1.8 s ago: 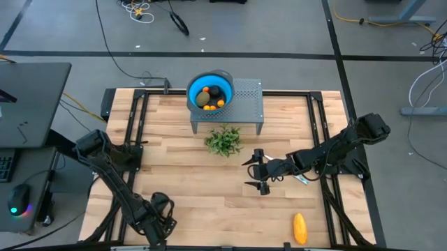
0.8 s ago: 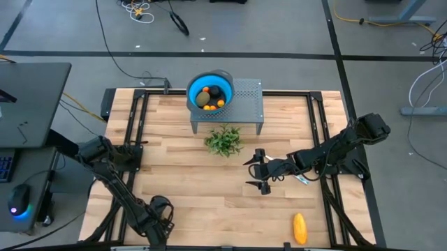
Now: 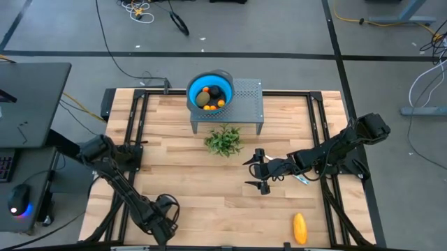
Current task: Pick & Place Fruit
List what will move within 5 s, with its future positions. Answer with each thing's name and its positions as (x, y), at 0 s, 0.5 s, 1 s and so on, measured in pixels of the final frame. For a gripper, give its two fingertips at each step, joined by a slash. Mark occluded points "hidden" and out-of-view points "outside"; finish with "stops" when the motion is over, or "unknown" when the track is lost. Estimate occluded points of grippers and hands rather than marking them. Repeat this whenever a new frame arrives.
robot's left gripper: (154, 218)/(163, 225) (182, 180)/(190, 188) (208, 114)/(215, 125) (214, 87)/(221, 98) (210, 81)/(220, 96) (221, 96)/(227, 112) (224, 131)/(227, 149) (213, 155)/(214, 173) (204, 156)/(204, 172) stops
robot's right gripper: (245, 182)/(243, 165) (244, 182)/(242, 165) (245, 186)/(243, 169) (246, 187)/(245, 170) (246, 187)/(245, 171) (254, 197)/(252, 181) (259, 206)/(257, 189) (254, 207)/(252, 190) (272, 213)/(276, 198) (298, 233)/(312, 224) (296, 230)/(311, 223)

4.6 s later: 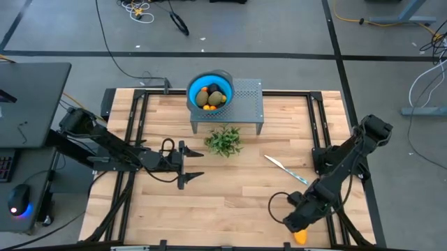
yellow mango: (300, 229) (299, 229) (299, 229) (299, 229) (300, 231) (305, 229) (303, 218) (289, 206) (272, 190) (266, 184) (263, 182)
robot's right gripper: (297, 231)/(311, 223) (293, 229)/(307, 222) (293, 224)/(307, 218) (292, 222)/(304, 216) (294, 222)/(302, 218) (299, 221)/(306, 216) (295, 210)/(302, 205) (279, 202)/(285, 196) (264, 184)/(269, 178) (256, 172)/(261, 166) (255, 176)/(260, 169)

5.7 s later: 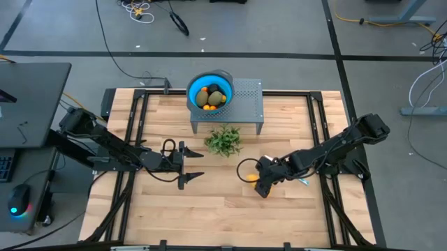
yellow mango: (259, 184) (261, 182) (261, 181) (263, 179) (258, 177) (254, 174) (249, 172) (228, 122) (220, 98) (207, 85) (207, 85)
robot's left gripper: (204, 156)/(205, 173) (204, 156)/(205, 173) (204, 156)/(205, 173) (204, 156)/(205, 173) (204, 156)/(205, 172) (203, 156)/(204, 172) (200, 158)/(202, 173) (196, 158)/(200, 173) (194, 151)/(200, 166) (194, 145)/(200, 160) (195, 145)/(200, 160)
robot's right gripper: (256, 185)/(262, 177) (257, 182)/(262, 172) (256, 185)/(261, 170) (259, 185)/(263, 170) (261, 183)/(265, 168) (261, 181)/(263, 171) (247, 177)/(249, 166) (225, 127)/(232, 117) (217, 104)/(223, 93) (205, 91)/(211, 80) (202, 90)/(209, 80)

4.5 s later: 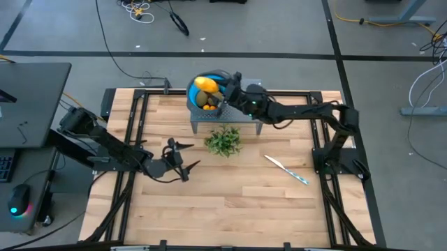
robot's right gripper: (205, 91)/(211, 80) (202, 90)/(209, 80) (205, 89)/(214, 77) (211, 85)/(221, 73) (218, 80)/(229, 70) (216, 93)/(226, 81) (219, 130)/(225, 115) (241, 167)/(244, 152) (278, 180)/(282, 166) (294, 179)/(297, 167) (291, 181)/(294, 172)

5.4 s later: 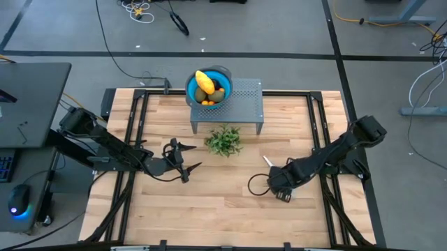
knife with blue patterned handle: (279, 176) (280, 176) (280, 176) (280, 176) (280, 176) (280, 176) (280, 176) (280, 176) (280, 175) (280, 175) (270, 170)
robot's right gripper: (283, 187)/(286, 178) (279, 189)/(282, 180) (275, 180)/(278, 171) (284, 185)/(288, 177) (286, 182)/(290, 175) (286, 181)/(290, 174) (285, 181)/(289, 176) (285, 181)/(287, 178) (284, 180)/(286, 177) (283, 178)/(285, 176) (273, 175)/(274, 173)

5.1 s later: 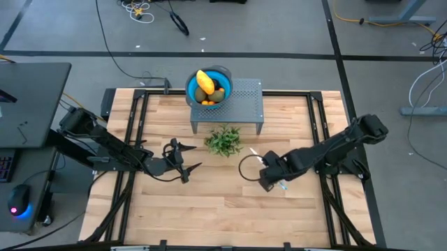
knife with blue patterned handle: (268, 169) (256, 154) (251, 134) (246, 114) (242, 97) stops
robot's right gripper: (271, 174)/(273, 172) (256, 158)/(258, 157) (247, 121)/(249, 121) (237, 108)/(239, 108) (241, 102)/(243, 102) (243, 102)/(245, 102) (245, 100)/(246, 101) stops

